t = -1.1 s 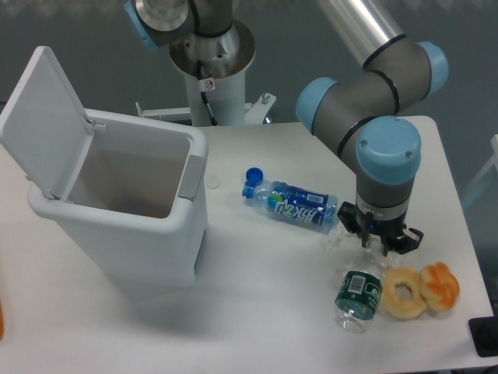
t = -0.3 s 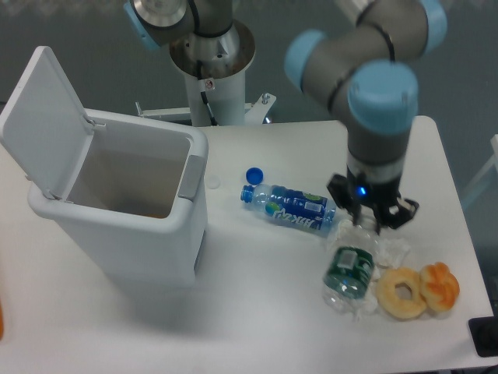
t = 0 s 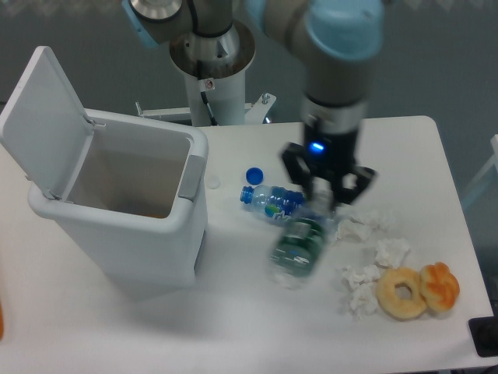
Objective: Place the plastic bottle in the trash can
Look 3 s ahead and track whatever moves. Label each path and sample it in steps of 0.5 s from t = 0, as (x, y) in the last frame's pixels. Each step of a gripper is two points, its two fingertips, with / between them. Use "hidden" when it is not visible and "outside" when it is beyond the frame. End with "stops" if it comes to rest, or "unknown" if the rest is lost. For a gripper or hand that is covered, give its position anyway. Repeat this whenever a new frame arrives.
clear plastic bottle with green label: (302, 242) (175, 198) (121, 170) (119, 151) (133, 157) (156, 192) hidden
gripper: (328, 207)/(321, 204) (193, 173)/(185, 169) (163, 148)/(155, 143) (159, 138)/(149, 131) (177, 124)/(165, 116) (186, 127)/(162, 111) (195, 130)/(158, 105)

